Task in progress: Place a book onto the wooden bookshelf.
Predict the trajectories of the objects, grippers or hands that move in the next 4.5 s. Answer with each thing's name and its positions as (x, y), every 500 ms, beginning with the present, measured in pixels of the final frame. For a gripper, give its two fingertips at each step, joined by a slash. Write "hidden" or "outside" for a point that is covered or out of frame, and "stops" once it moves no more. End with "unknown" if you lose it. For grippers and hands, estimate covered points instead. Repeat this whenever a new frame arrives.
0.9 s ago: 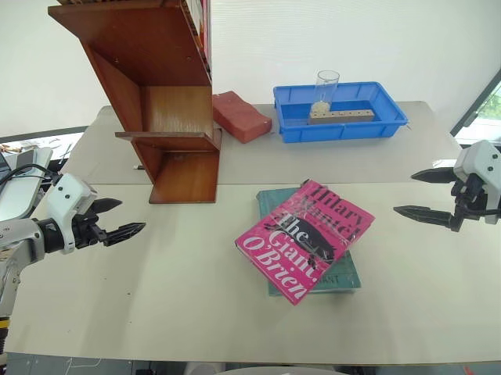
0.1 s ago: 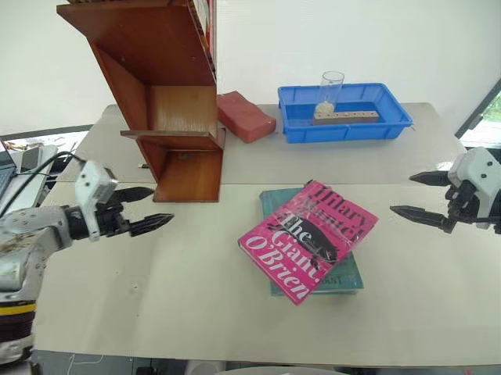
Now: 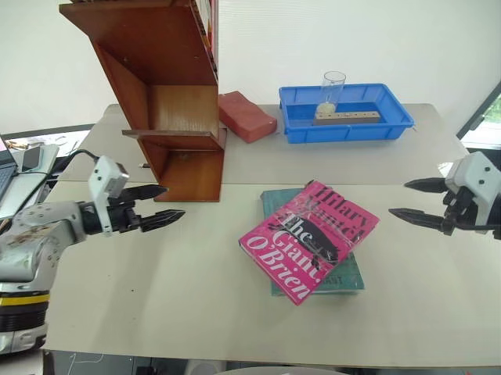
pink book: (305, 237) (305, 237) (290, 234) (285, 226) (283, 192) (274, 85) (177, 116) (165, 120) stops
left gripper: (168, 189)/(186, 212) (232, 202)/(243, 211) (266, 218)/(270, 214) (264, 216)/(267, 211) (262, 192)/(266, 188) (258, 77)/(259, 95) (185, 106)/(183, 123) (171, 99)/(169, 131) (158, 141)/(164, 175) (144, 184)/(159, 219)
right gripper: (403, 184)/(388, 210) (381, 240)/(380, 242) (341, 220)/(340, 222) (332, 206)/(331, 209) (359, 187)/(359, 190) (377, 141)/(376, 144) (347, 120)/(347, 123) (347, 116)/(347, 120) (352, 143)/(352, 145) (357, 169)/(357, 171)

